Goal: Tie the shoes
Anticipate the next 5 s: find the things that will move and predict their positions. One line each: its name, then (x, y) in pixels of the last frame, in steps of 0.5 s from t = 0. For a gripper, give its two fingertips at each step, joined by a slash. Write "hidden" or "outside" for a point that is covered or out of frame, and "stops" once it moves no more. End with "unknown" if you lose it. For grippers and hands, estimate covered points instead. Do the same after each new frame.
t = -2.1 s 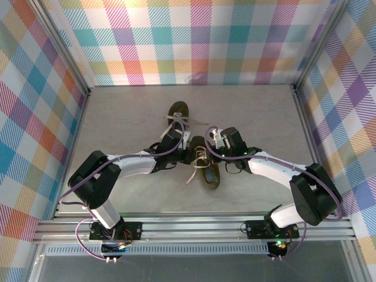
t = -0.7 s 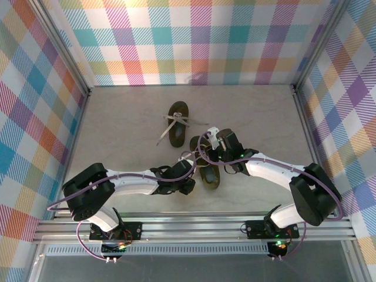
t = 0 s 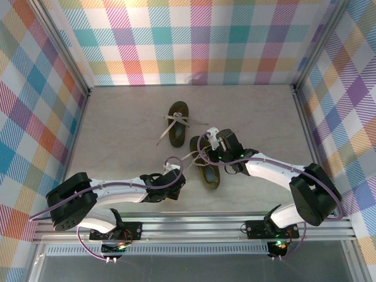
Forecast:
robot's left gripper: (173, 187)/(174, 187) (164, 175)/(175, 176) (174, 156)/(183, 158) (176, 157)/(184, 160) (176, 159)/(176, 159) (172, 155)/(172, 155) (159, 167)/(159, 167) (150, 167)/(150, 167) (147, 168)/(147, 168) (181, 174)/(181, 174) (208, 173)/(208, 173)
robot's right gripper: (207, 149)/(207, 149) (206, 154)/(206, 154) (205, 156)/(205, 156) (205, 156)/(205, 156) (205, 156)/(205, 156) (206, 155)/(206, 155) (206, 152)/(206, 152) (207, 152)/(207, 152) (207, 151)/(207, 151) (210, 149)/(210, 149) (207, 152)/(207, 152)

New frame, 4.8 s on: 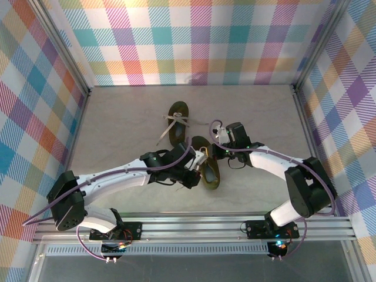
cream shoelace: (197, 164) (202, 166) (204, 168) stops
robot's left gripper: (198, 180)/(198, 180) (223, 170)/(223, 170) (223, 168)/(231, 173) (197, 160)/(201, 161) (198, 158)/(200, 158) (201, 154)/(205, 156) (203, 157)/(207, 160) (203, 158)/(205, 160) (204, 157)/(204, 157) (201, 164)/(201, 164) (198, 168)/(199, 169)

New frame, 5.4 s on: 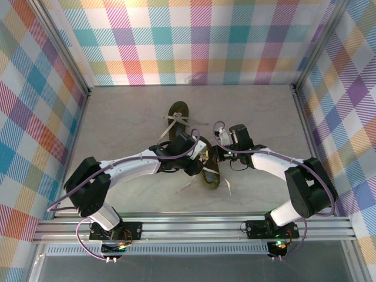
robot's left gripper: (197, 164)/(201, 167) (197, 158)/(197, 158) (202, 160)/(202, 160) (203, 163)/(203, 163) (200, 165)/(201, 165) (199, 165)/(201, 165) (192, 161)/(200, 161) (195, 164)/(200, 164) (197, 164)/(197, 164) (196, 165)/(196, 165) (190, 165)/(190, 165)

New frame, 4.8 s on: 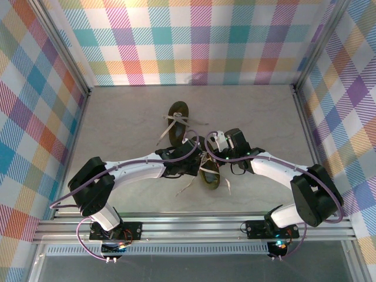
robot's left gripper: (194, 166)/(194, 166) (187, 165)/(187, 165) (187, 168)/(192, 169) (198, 162)/(201, 162) (201, 161)/(203, 161) (197, 165)/(200, 165) (195, 164)/(200, 163) (196, 163)/(201, 162) (196, 164)/(200, 163) (196, 163)/(196, 162) (194, 161)/(194, 161)

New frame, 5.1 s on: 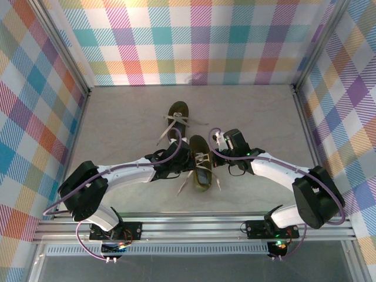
robot's left gripper: (193, 161)/(194, 161) (192, 163)/(194, 163) (191, 163)/(194, 163) (191, 161)/(192, 161) (189, 158)/(189, 158) (180, 156)/(180, 156) (172, 157)/(172, 157) (169, 156)/(169, 156) (166, 157)/(166, 157) (160, 159)/(162, 158) (169, 157)/(179, 157)
robot's right gripper: (210, 156)/(210, 156) (209, 156)/(209, 156) (209, 156)/(209, 156) (210, 156)/(210, 156) (211, 156)/(211, 156) (214, 156)/(214, 156) (216, 154)/(216, 154) (217, 154)/(217, 154) (219, 154)/(219, 154) (222, 157)/(222, 157) (222, 152)/(230, 150)

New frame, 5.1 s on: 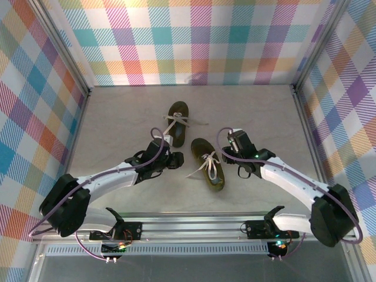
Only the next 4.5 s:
robot's left gripper: (172, 157)/(182, 157) (180, 159)/(190, 160) (174, 156)/(184, 157) (173, 159)/(183, 160) (179, 164)/(187, 166) (202, 171)/(208, 173) (204, 164)/(211, 166) (202, 162)/(207, 163) stops
robot's right gripper: (225, 152)/(234, 151) (214, 169)/(222, 168) (208, 167)/(209, 167) (197, 143)/(202, 142) (196, 138)/(209, 137) (222, 141)/(234, 142) stops

